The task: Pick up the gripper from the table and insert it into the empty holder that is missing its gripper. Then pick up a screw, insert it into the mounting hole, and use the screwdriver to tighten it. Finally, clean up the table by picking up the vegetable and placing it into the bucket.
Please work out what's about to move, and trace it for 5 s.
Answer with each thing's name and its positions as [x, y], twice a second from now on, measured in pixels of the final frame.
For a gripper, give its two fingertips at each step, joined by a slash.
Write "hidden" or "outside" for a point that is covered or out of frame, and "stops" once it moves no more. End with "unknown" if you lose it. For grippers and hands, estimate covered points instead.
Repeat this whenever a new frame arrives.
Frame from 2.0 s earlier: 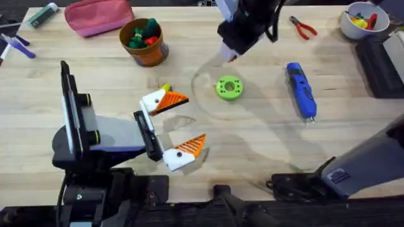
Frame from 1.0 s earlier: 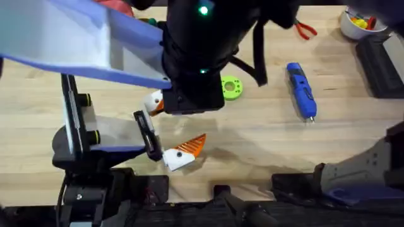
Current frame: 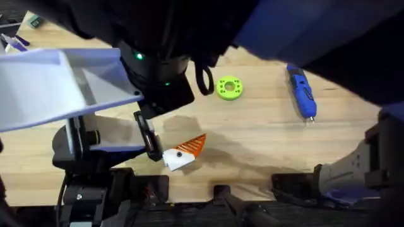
robot's right gripper: [153, 90]/[153, 90] [162, 92]/[162, 92] [158, 90]/[158, 90] [158, 93]/[158, 93] [157, 93]/[157, 93] [156, 95]/[156, 95] [156, 96]/[156, 96] [158, 95]/[158, 95] [157, 96]/[157, 96] stops

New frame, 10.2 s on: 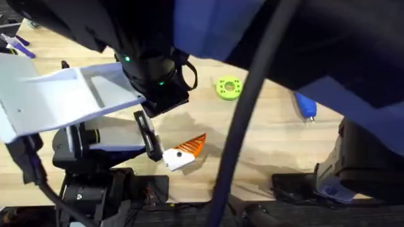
small black screw: hidden hidden hidden hidden hidden hidden [157, 101] [157, 101] [157, 101] [157, 101] [162, 113]
robot's right gripper: [158, 97]/[158, 97] [157, 97]/[157, 97] [157, 97]/[157, 97] [157, 97]/[157, 97] [157, 99]/[157, 99] [167, 117]/[147, 80] [183, 105]/[180, 56] [225, 74]/[250, 31] [283, 87]/[323, 76] [312, 81]/[353, 86] [303, 84]/[342, 88]

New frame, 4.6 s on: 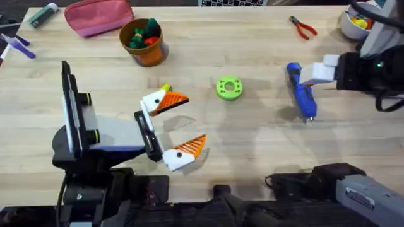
blue electric screwdriver: [302, 91] [302, 91] [302, 91] [302, 91] [302, 91] [302, 91] [302, 91] [301, 91] [302, 87] [290, 52] [275, 9]
small black screw: [157, 101] [163, 116] stops
robot's left gripper: [190, 102]/[207, 135] [195, 111]/[201, 124] [198, 117]/[198, 117] stops
robot's right gripper: [311, 82]/[352, 86] [302, 84]/[340, 87] [297, 80]/[332, 82] [295, 78]/[326, 75] [286, 85]/[314, 82] [288, 85]/[314, 82] [288, 86]/[312, 83] [298, 84]/[299, 84] [298, 84]/[298, 84] [304, 28]/[304, 28] outside

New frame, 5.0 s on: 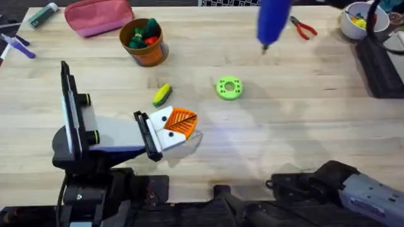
blue electric screwdriver: [275, 9] [208, 6] [177, 28] [160, 45] [143, 61] [133, 62] [131, 64] [131, 66] [131, 68] [132, 70] [132, 71]
robot's right gripper: outside outside outside [143, 55]/[143, 55] [132, 75]/[132, 75] [118, 71]/[118, 71] [119, 76]/[119, 76] [119, 77]/[119, 77] [120, 79]/[120, 79] stops

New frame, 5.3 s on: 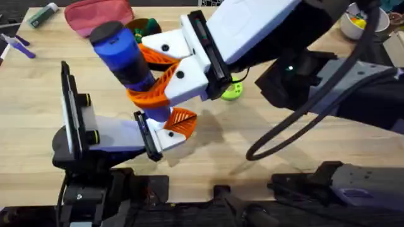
blue electric screwdriver: [133, 73] [127, 63] [148, 53] [210, 42] [256, 43] [278, 65] [288, 80] [282, 83] stops
robot's left gripper: [198, 117]/[198, 117] [198, 117]/[198, 117] [198, 117]/[198, 117] [198, 117]/[198, 117] [198, 117]/[198, 117] [198, 117]/[198, 117] [198, 117]/[198, 117] [198, 117]/[198, 117] [194, 110]/[202, 125] [184, 93]/[204, 124] [151, 75]/[183, 96]
robot's right gripper: [121, 82]/[121, 82] [121, 81]/[121, 81] [76, 29]/[76, 29] [176, 9]/[176, 9] [259, 50]/[259, 50] [279, 69]/[279, 69] [275, 78]/[275, 78] [270, 93]/[276, 70] [270, 65]/[292, 41] [279, 50]/[313, 35] [286, 81]/[321, 70]

